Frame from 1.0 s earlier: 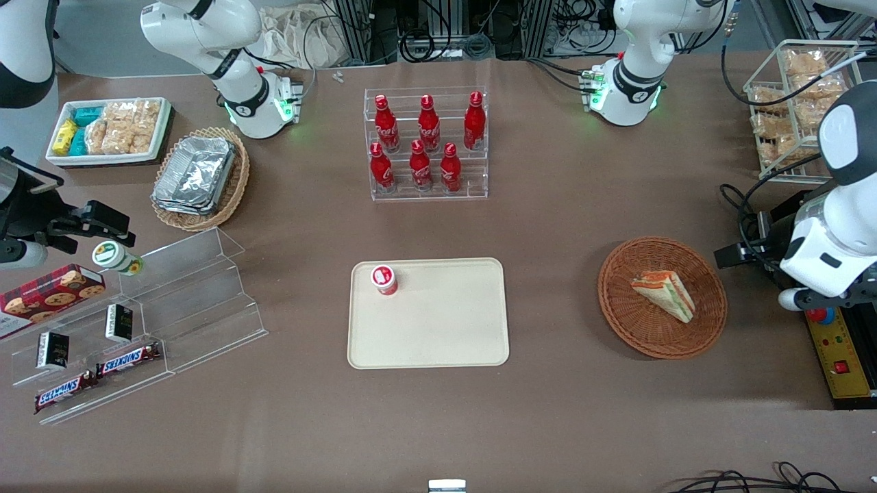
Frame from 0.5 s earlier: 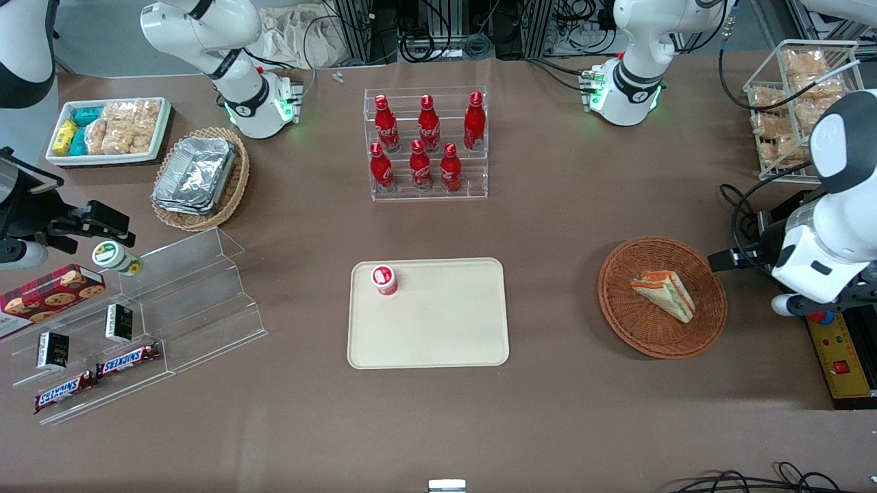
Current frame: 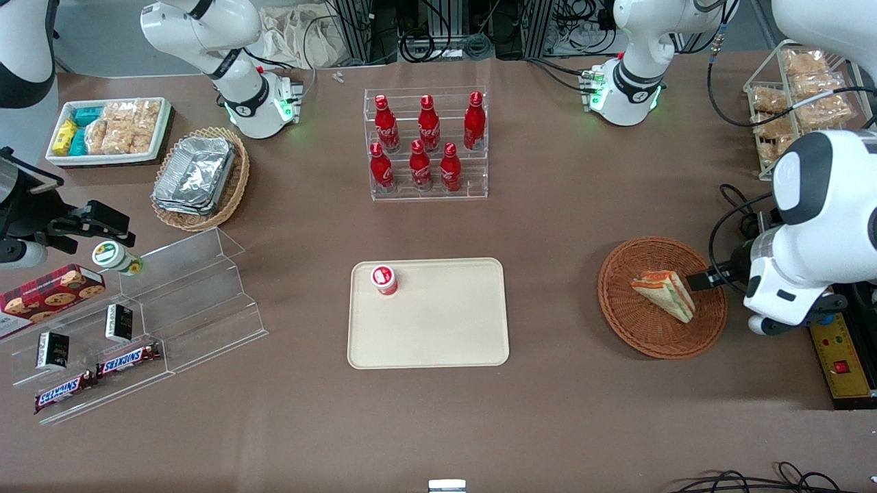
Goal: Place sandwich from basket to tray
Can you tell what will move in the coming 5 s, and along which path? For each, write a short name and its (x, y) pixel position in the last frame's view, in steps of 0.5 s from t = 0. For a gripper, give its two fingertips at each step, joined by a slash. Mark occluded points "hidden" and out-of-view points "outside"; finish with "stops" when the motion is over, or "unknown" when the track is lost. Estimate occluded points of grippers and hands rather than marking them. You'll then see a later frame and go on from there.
triangular sandwich: (665, 294) (665, 294) (665, 294) (665, 294) (665, 295) (667, 295) (673, 297) (689, 302) (663, 302) (566, 304) (516, 303)
gripper: (693, 284)/(738, 266) (682, 292)/(721, 270) (671, 306)/(694, 274) (663, 303)/(683, 272) (656, 299)/(676, 269) (658, 296)/(672, 274) (667, 300)/(673, 289) (694, 302)/(698, 295) (657, 300)/(662, 293) (556, 302)/(564, 298) (487, 287)/(495, 286)

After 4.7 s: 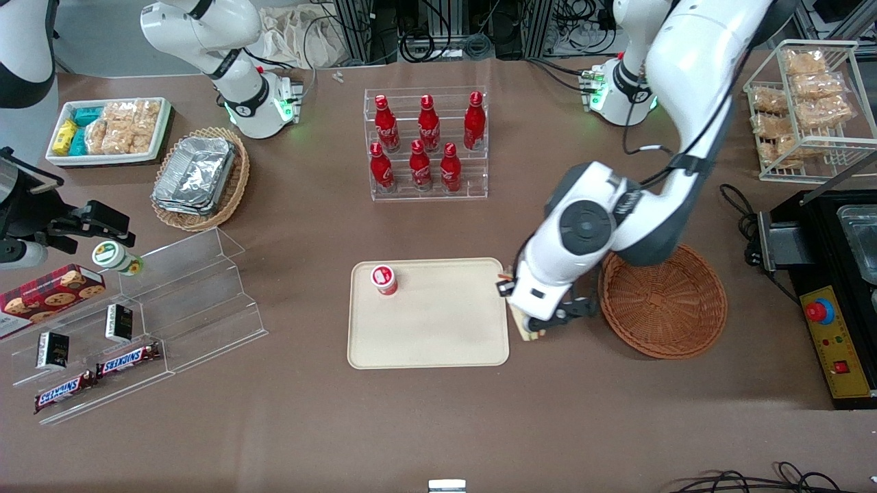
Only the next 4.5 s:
triangular sandwich: (525, 305) (510, 301) (494, 297) (485, 294) stops
gripper: (515, 294)/(523, 292) (480, 287)/(488, 285) (483, 288)/(490, 287) (479, 285)/(486, 284) (470, 288)/(499, 284) (487, 300)/(526, 287) (562, 270)/(606, 251) (662, 238)/(712, 225) (719, 230)/(771, 222) (725, 230)/(777, 222)

